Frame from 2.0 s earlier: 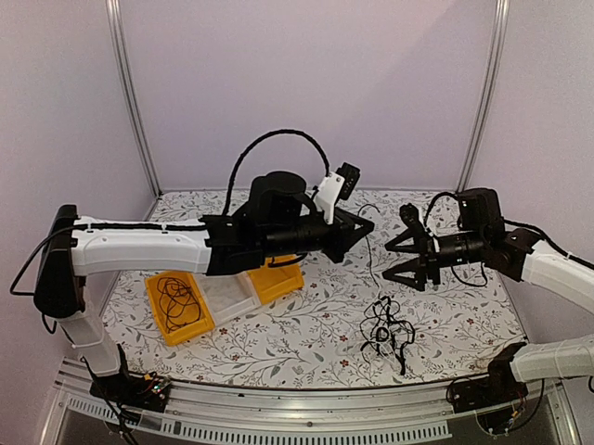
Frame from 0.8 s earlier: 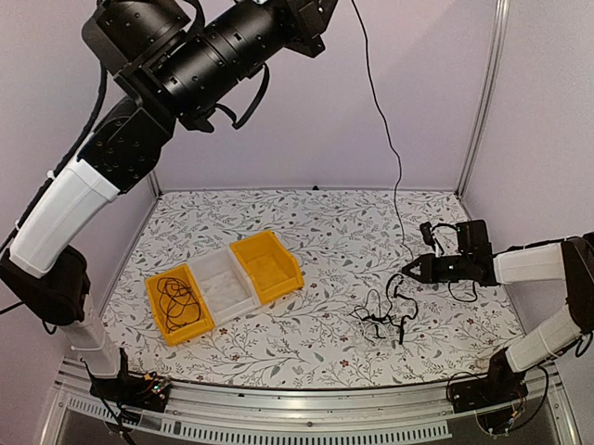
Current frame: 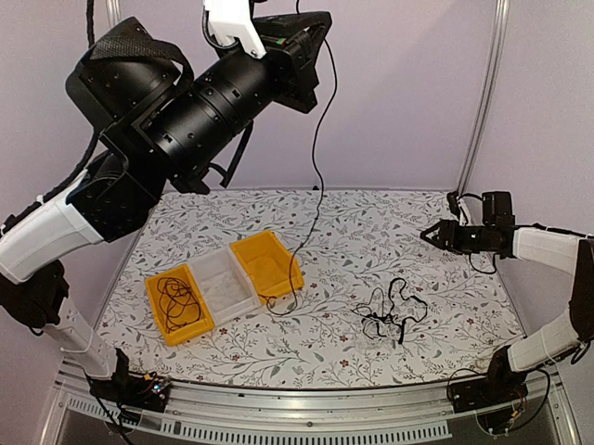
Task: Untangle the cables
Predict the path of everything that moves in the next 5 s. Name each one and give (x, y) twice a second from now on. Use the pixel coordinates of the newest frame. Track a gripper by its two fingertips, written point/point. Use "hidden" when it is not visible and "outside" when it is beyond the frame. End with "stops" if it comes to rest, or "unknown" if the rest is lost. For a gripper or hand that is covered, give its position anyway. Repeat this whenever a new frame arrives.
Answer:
thin black cable: (311, 176) (290, 149) (210, 157) (210, 174) (179, 149) (184, 148) (180, 158) (184, 211) (143, 194) (175, 158) (197, 178)
robot's left gripper: (323, 16)/(325, 17) (235, 27)/(236, 27) (211, 46)/(212, 46) (199, 68)/(200, 68) (150, 3)/(151, 2) outside outside (157, 72)/(158, 72) (47, 66)/(48, 65) outside (204, 43)/(205, 43)
robot's right gripper: (421, 236)/(433, 240) (422, 219)/(434, 218) (423, 228)/(434, 226) (422, 235)/(433, 233) (423, 239)/(434, 237) (424, 238)/(435, 235) (426, 241)/(437, 238) (416, 231)/(420, 224) (409, 235)/(413, 229) (410, 238)/(414, 232) (411, 243)/(416, 236)

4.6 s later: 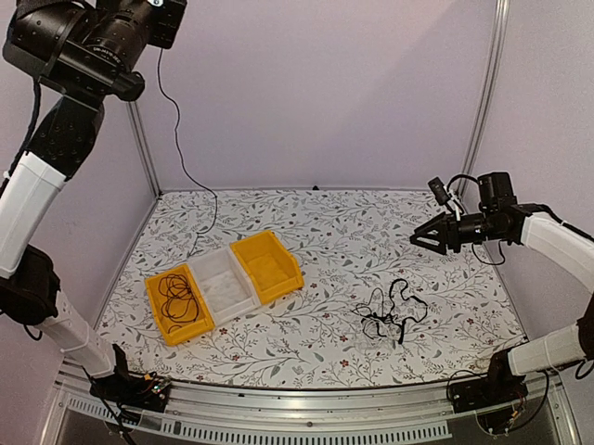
thin black cable: (184, 148) (201, 189) (219, 235) (223, 258) (226, 276) (226, 284) (226, 287) (226, 285) stops
robot's left gripper: outside (190, 69)/(191, 69) (202, 156)/(203, 156) (196, 195)/(197, 195) (217, 237)/(218, 237) (222, 268)/(223, 268) (233, 282)/(233, 282) (212, 272)/(234, 268) (213, 254)/(229, 251) (221, 253)/(231, 253) (226, 258)/(235, 258)
robot's right gripper: (411, 240)/(416, 233) (411, 245)/(416, 238) (411, 250)/(416, 243) (411, 253)/(417, 246) stops

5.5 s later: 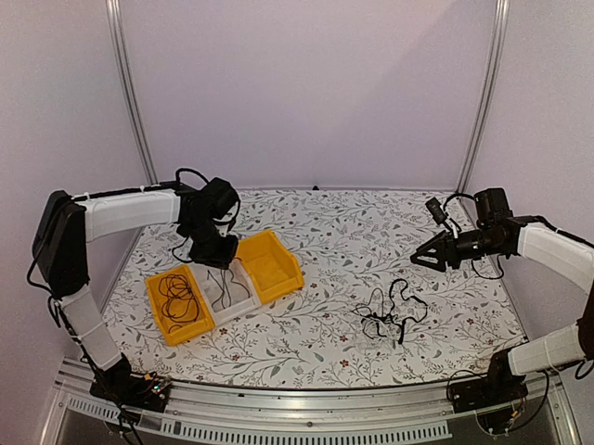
thin black cable: (374, 313) (374, 313) (374, 313) (374, 313) (374, 313) (372, 300) (373, 249) (383, 213) (392, 194) (402, 174) (402, 174)
thick flat black cable: (400, 310) (400, 310) (400, 310) (400, 310) (400, 310) (398, 307) (388, 295) (383, 287) stops
thin white cable: (375, 336) (375, 336) (375, 336) (375, 336) (375, 336) (374, 334) (368, 317) (365, 306) stops
robot's left gripper: (225, 267)/(226, 267) (218, 278)/(219, 278) (202, 246)/(221, 246) (233, 230)/(251, 230) (244, 232)/(261, 232) (250, 236)/(267, 235) (319, 223)/(337, 230) (364, 216)/(382, 225) (379, 237)/(379, 237) (363, 250)/(374, 255) (371, 203)/(388, 214)
robot's right gripper: (412, 259)/(418, 252) (412, 260)/(418, 253) (416, 264)/(423, 259) (401, 279)/(404, 269) (387, 298)/(391, 289) (379, 293)/(379, 293) (389, 205)/(389, 205) (394, 178)/(394, 178) (413, 153)/(413, 152) (424, 118)/(424, 117) (422, 120)/(422, 120)

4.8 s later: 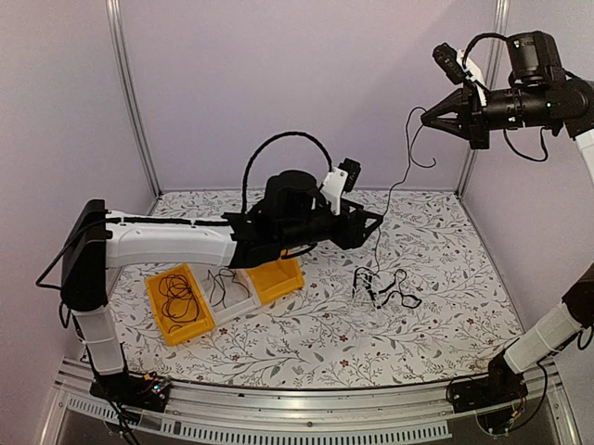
thin black cable: (402, 174) (402, 174) (403, 167) (395, 181) (393, 107) (359, 153) (273, 219) (226, 250) (218, 265) (211, 264) (210, 256)
robot's left gripper: (362, 209)/(381, 219) (385, 217)/(391, 222) (379, 221)/(380, 222) (391, 160)/(391, 160) (386, 56)/(387, 56) (346, 127)/(347, 127) (264, 184)/(265, 184) (209, 226)/(210, 225) (199, 245)/(200, 245) (186, 247)/(186, 247) (190, 232)/(190, 232)
robot's right gripper: (423, 120)/(423, 120) (422, 119)/(422, 119) (435, 100)/(435, 99) (433, 157)/(442, 142) (428, 194)/(438, 174) (425, 233)/(433, 212) (423, 245)/(430, 225) (420, 247)/(427, 228) (421, 248)/(427, 229) (421, 252)/(427, 233) (421, 254)/(427, 235)

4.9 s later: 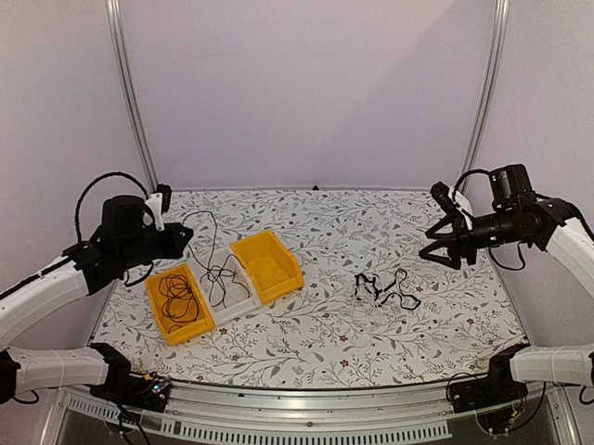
thin black cable: (210, 256) (208, 260) (212, 265) (218, 271) (221, 279) stops
thick flat black cable: (387, 289) (387, 289) (387, 289) (387, 289) (387, 289) (387, 289) (387, 289) (387, 289) (387, 289) (395, 265) (410, 242)
robot's left gripper: (190, 233)/(191, 233) (178, 232)/(179, 232) (195, 245)/(196, 245) (210, 256)/(211, 256) (215, 276)/(215, 276) (206, 270)/(224, 265) (214, 227)/(231, 223) (265, 205)/(282, 205) (270, 214)/(287, 214) (273, 214)/(291, 214) (359, 181)/(382, 191)
robot's right gripper: (421, 254)/(427, 235) (421, 254)/(427, 235) (420, 258)/(426, 240) (420, 260)/(426, 242) (418, 262)/(424, 244) (417, 263)/(423, 244) (416, 258)/(422, 246) (409, 272)/(414, 267) (403, 278)/(408, 274) (408, 246)/(409, 246) (433, 177)/(433, 176)

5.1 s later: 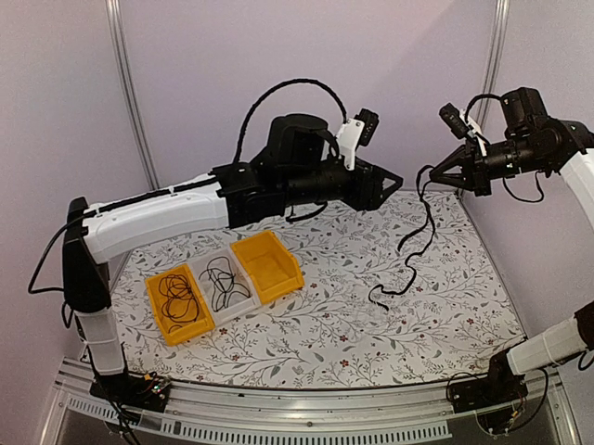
thick flat black cable: (412, 239) (412, 234) (407, 229) (415, 222) (429, 207) (430, 171) (426, 171) (415, 175) (383, 192) (316, 199) (257, 203)
robot's left gripper: (377, 172)/(400, 182) (408, 178)/(422, 185) (409, 188)/(410, 188) (357, 170)/(358, 170) (298, 177)/(315, 175) (393, 169)/(412, 179) (413, 196)/(429, 207) (424, 202)/(432, 211) (396, 193)/(397, 194) (303, 167)/(303, 167) (239, 163)/(240, 163)
robot's right gripper: (432, 177)/(432, 176) (433, 172)/(433, 170) (432, 173)/(432, 172) (425, 168)/(425, 168) (441, 141)/(441, 140) (451, 89)/(451, 89) (444, 89)/(444, 88) (439, 94)/(439, 93) (428, 138)/(429, 134) (421, 181)/(424, 175) (420, 192)/(422, 186)

